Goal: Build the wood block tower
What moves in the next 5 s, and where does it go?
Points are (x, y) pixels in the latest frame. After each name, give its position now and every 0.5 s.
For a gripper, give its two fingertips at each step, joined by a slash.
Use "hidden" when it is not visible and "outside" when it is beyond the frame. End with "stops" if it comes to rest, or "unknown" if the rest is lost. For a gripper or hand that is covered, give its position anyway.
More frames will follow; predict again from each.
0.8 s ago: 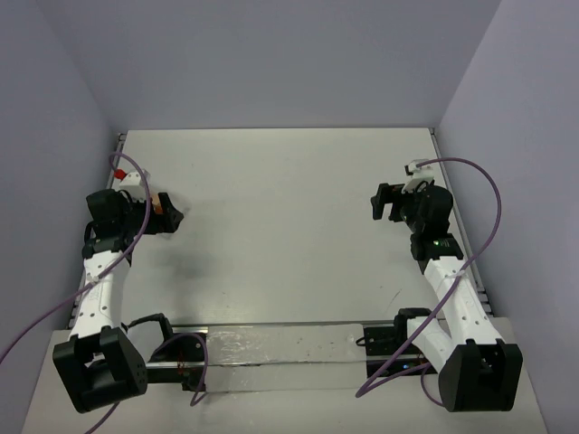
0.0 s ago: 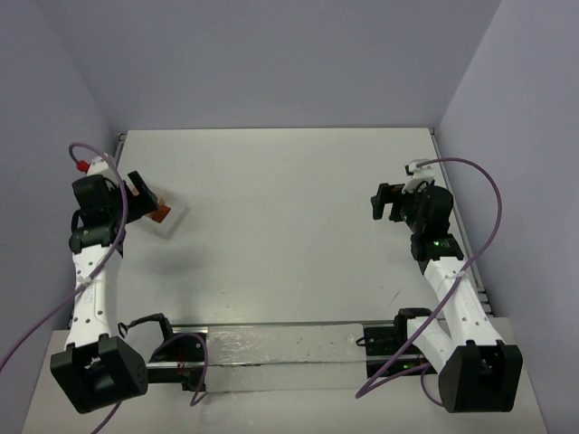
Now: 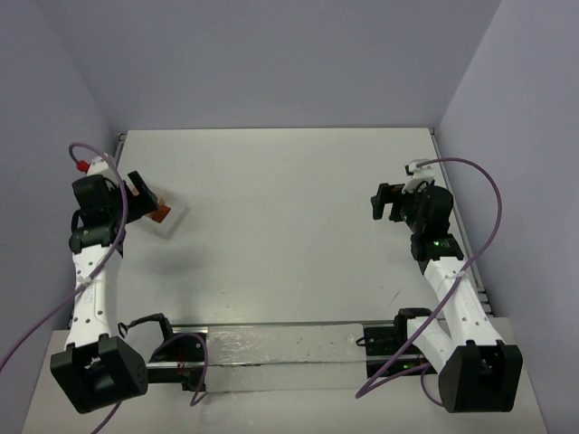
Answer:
clear plastic bin of wood blocks: (157, 208) (157, 208) (157, 208) (155, 209) (154, 208) (184, 197) (206, 190) (217, 189) (226, 191) (235, 194) (249, 198)
robot's left gripper: (128, 207)/(155, 196) (131, 225)/(152, 208) (129, 231)/(143, 214) (130, 228)/(141, 215) (135, 221)/(136, 220) (162, 193)/(163, 193) (183, 189)/(185, 189) (205, 182)/(206, 183) (218, 190)/(219, 191) (234, 190)/(233, 191) (255, 194)/(255, 195)

